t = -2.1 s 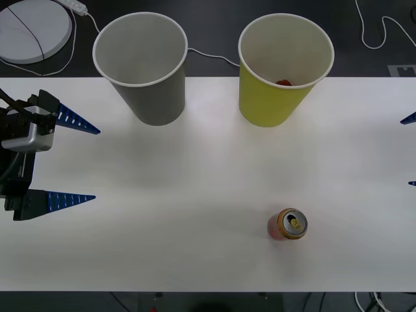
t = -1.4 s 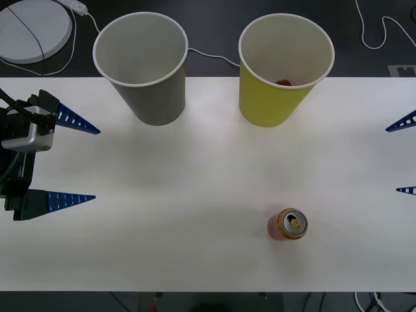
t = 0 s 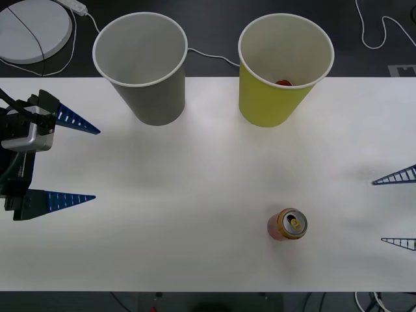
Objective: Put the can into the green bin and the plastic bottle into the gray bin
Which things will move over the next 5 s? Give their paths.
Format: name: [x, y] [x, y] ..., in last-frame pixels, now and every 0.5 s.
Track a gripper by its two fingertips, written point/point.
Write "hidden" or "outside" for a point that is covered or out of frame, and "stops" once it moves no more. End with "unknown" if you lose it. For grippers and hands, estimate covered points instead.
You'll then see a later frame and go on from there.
gold and red Coca-Cola can: [287, 224] [287, 224] [287, 224] [287, 224] [287, 224] [287, 224] [287, 224] [290, 222] [305, 213] [319, 204] [337, 193]
robot's right gripper: [384, 238]/[375, 185] [370, 244]/[365, 193] [350, 248]/[351, 201] [324, 252]/[330, 209] [302, 254]/[308, 211] [284, 250]/[292, 209] [272, 250]/[281, 208] [272, 242]/[278, 211] [273, 229]/[276, 218] [294, 220]/[295, 209] [320, 204]/[321, 193]

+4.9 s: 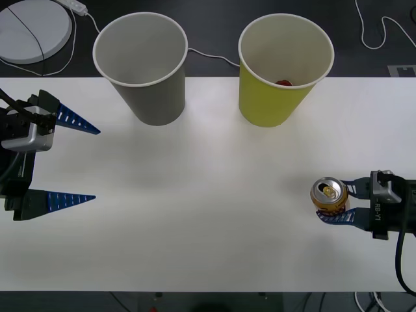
gold and red Coca-Cola can: [330, 198] [356, 181] [388, 150] [399, 102] [379, 62] [345, 36] [317, 17] [307, 12] [282, 66] [269, 73] [266, 73]
robot's right gripper: [316, 207]/[317, 196] [336, 190]/[338, 180] [375, 161]/[378, 152] [385, 104]/[390, 96] [364, 71]/[370, 61] [328, 44]/[334, 34] [304, 34]/[311, 26] [295, 27]/[301, 19] [288, 38]/[308, 9] [303, 49]/[325, 12] [330, 71]/[343, 24]

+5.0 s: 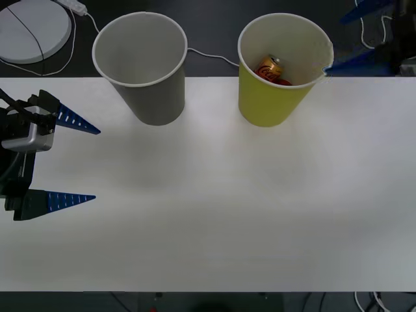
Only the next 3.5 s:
robot's right gripper: [330, 71]/[343, 24] [354, 120]/[356, 63] [369, 160]/[364, 101] [382, 197]/[373, 137] [389, 210]/[383, 150] [398, 201]/[395, 143] stops

